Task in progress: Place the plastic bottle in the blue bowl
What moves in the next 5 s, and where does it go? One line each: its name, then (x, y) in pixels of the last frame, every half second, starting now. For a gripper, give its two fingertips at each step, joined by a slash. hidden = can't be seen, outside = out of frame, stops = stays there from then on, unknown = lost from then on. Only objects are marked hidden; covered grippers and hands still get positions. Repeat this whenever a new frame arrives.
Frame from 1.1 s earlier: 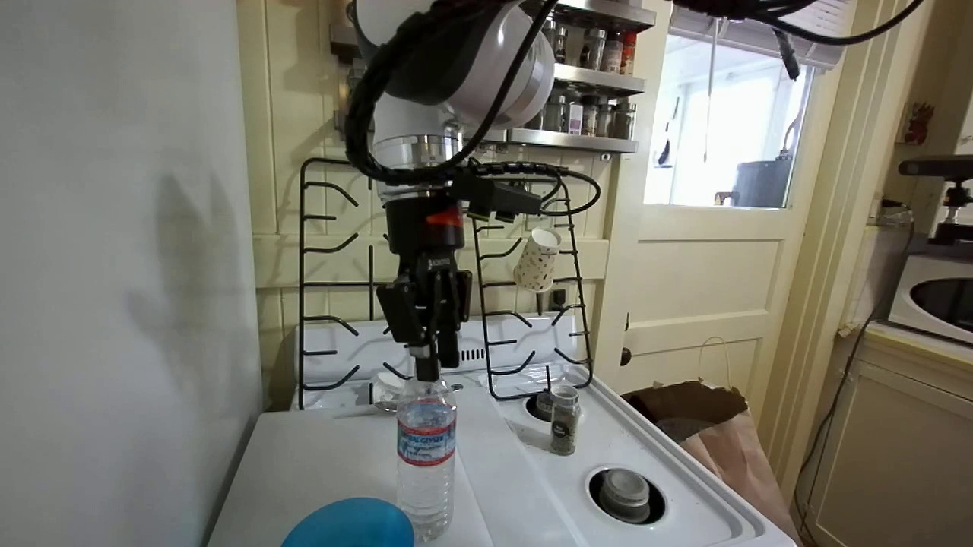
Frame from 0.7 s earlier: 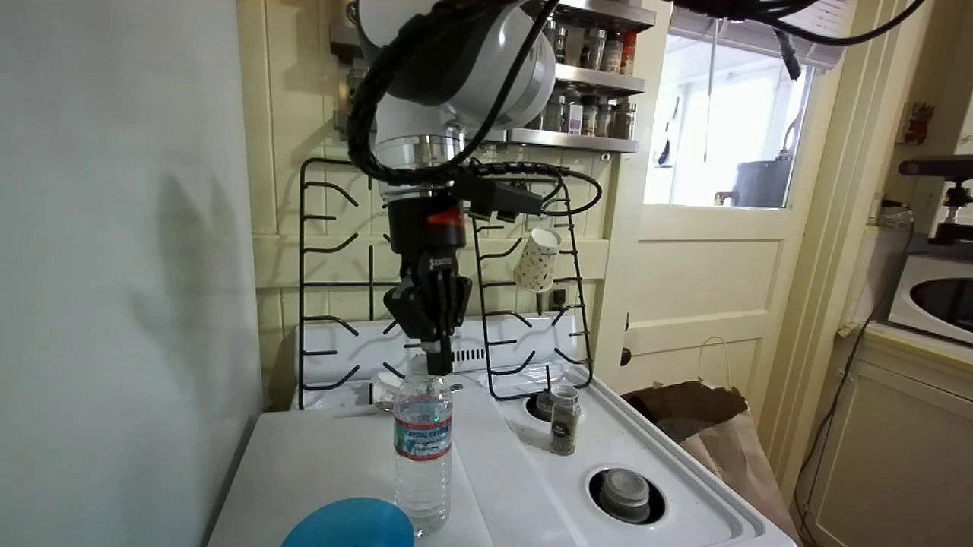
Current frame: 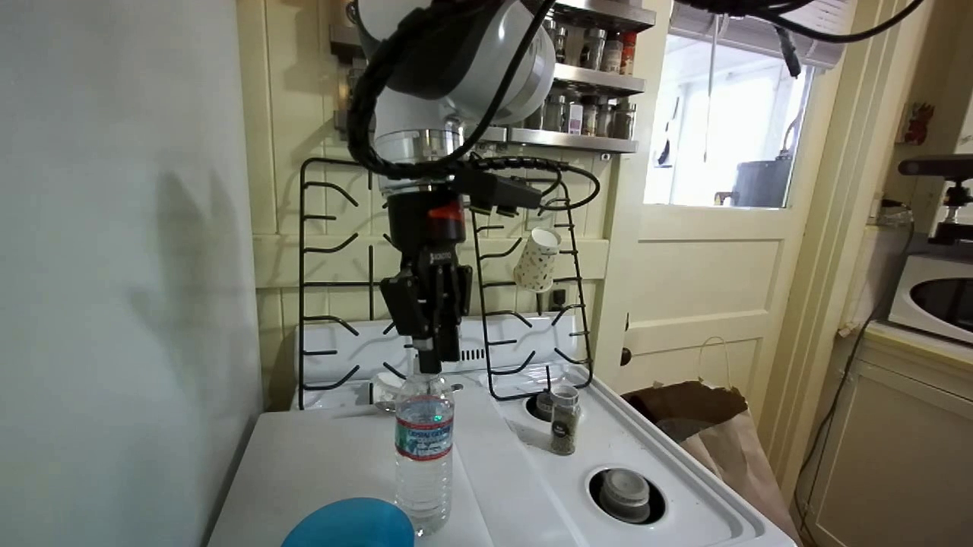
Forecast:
clear plastic water bottle: (424, 450) (424, 450) (424, 450) (424, 450) (424, 450) (424, 450) (424, 440) (409, 400) (373, 376) (362, 400) (346, 422)
gripper: (450, 359)/(434, 369) (455, 324)/(416, 345) (454, 331)/(413, 354) (452, 336)/(412, 362) (441, 348)/(404, 375) (436, 361)/(412, 379) (435, 365)/(422, 375) (430, 310)/(416, 319) (380, 277)/(369, 284) (382, 292)/(375, 299) (364, 312)/(357, 322)

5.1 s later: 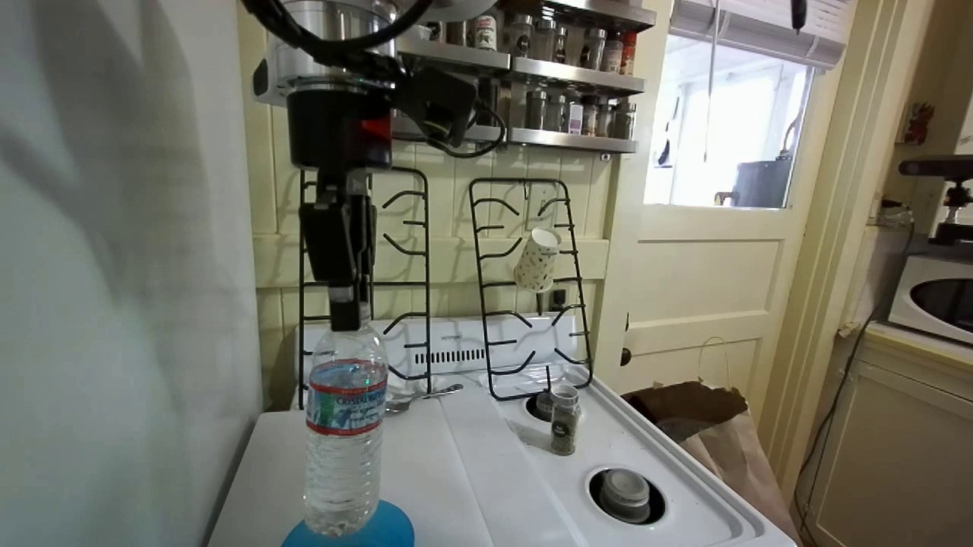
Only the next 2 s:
clear plastic water bottle: (344, 425) (335, 443) (321, 463) (316, 482) (339, 482)
gripper: (357, 315)/(349, 325) (339, 331)/(333, 343) (312, 355)/(305, 370) (311, 373)/(305, 388) (333, 373)/(328, 389)

